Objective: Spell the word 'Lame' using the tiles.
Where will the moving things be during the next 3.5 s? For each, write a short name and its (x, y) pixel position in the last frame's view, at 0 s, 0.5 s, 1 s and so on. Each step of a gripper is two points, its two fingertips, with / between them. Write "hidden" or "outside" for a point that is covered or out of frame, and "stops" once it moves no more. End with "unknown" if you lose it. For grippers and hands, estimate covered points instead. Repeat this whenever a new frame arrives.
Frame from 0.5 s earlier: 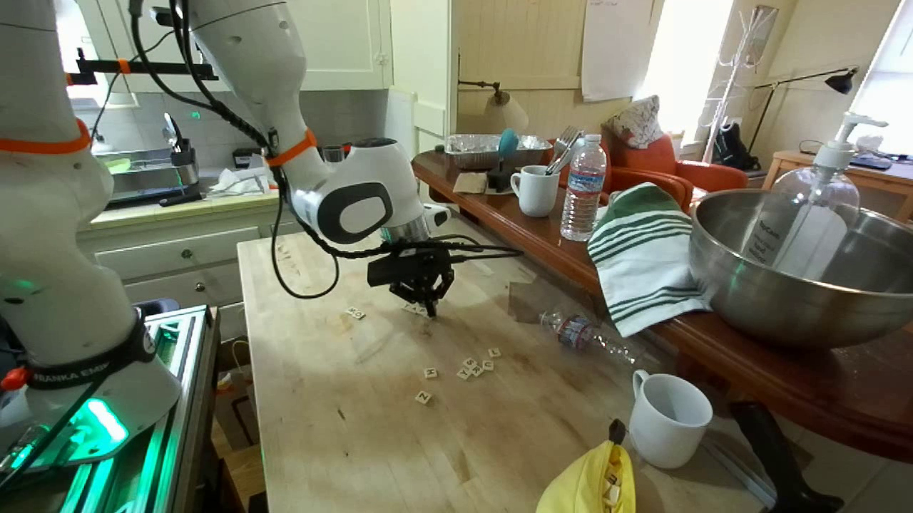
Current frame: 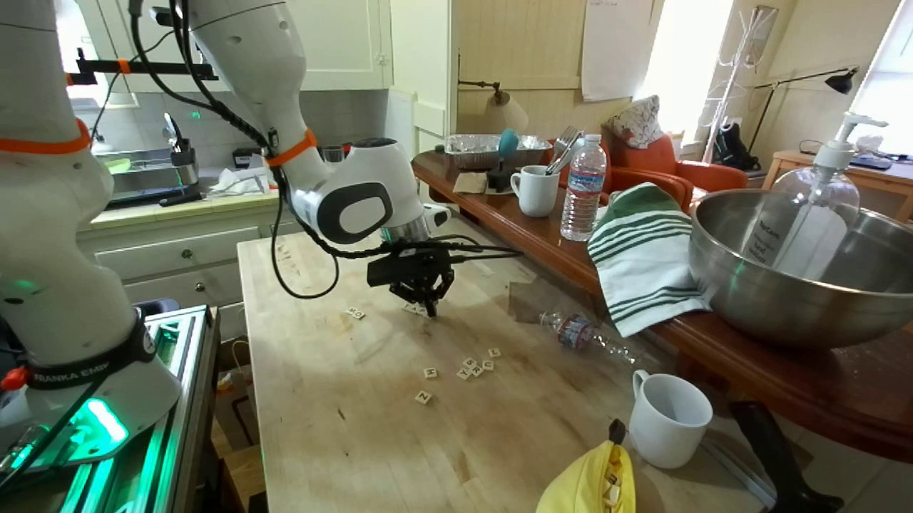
gripper: (434, 313)/(433, 313) (435, 310)/(435, 310) (436, 307)/(435, 307) (427, 304)/(422, 304) (431, 299)/(406, 295) (435, 295)/(399, 287) stops

